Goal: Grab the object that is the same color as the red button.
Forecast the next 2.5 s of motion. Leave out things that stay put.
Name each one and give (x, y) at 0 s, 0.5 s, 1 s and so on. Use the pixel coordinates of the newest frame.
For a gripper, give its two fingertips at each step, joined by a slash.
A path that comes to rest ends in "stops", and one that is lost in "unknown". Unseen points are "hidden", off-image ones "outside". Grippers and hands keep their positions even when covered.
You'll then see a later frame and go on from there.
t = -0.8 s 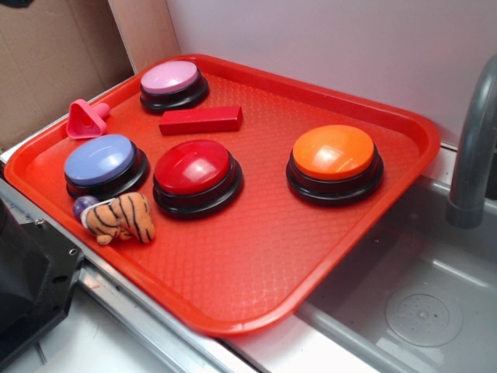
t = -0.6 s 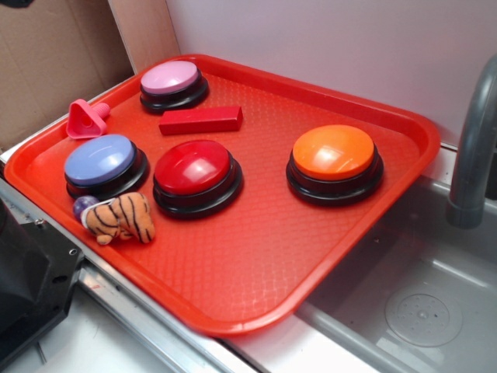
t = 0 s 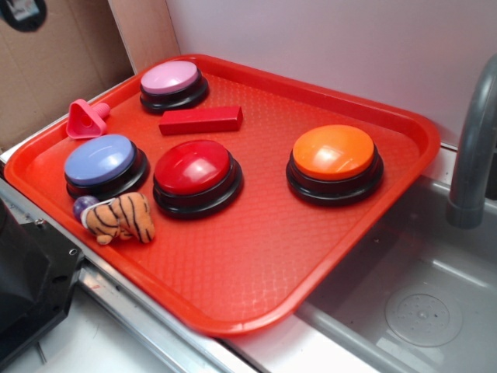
robot's right gripper: (9, 6)/(38, 25) (71, 24)/(82, 52) (152, 65)/(148, 95) (198, 94)/(190, 125) (217, 107)/(208, 140) (222, 116)/(216, 141)

